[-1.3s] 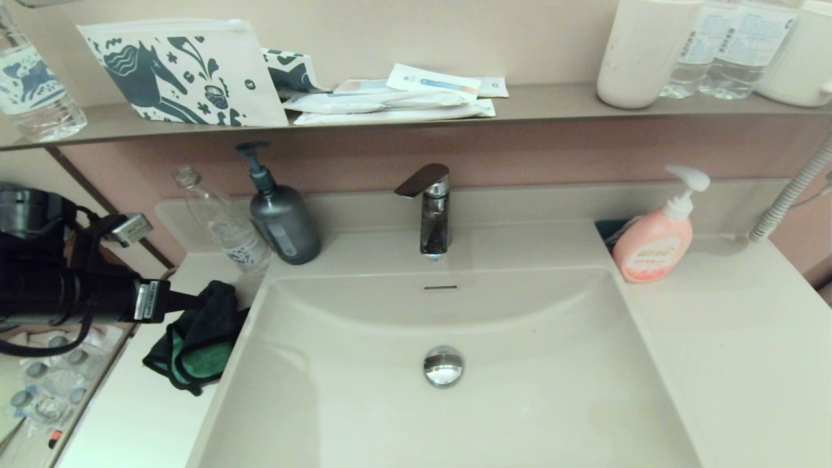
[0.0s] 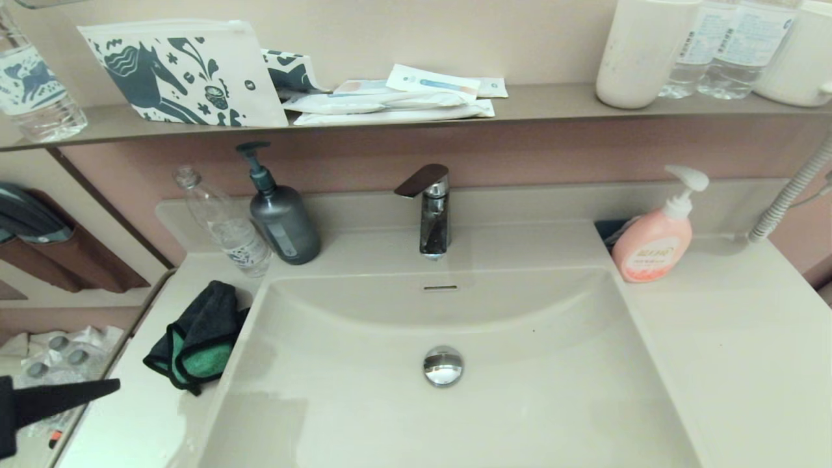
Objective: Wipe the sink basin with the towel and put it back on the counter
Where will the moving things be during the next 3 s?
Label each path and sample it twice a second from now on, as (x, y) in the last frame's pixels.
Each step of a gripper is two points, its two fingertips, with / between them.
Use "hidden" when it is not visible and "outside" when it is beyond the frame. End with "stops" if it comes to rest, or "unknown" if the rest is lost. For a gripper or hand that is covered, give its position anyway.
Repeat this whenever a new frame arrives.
robot's left gripper: (114, 388)/(115, 388) (92, 414)/(93, 414) outside outside outside outside outside

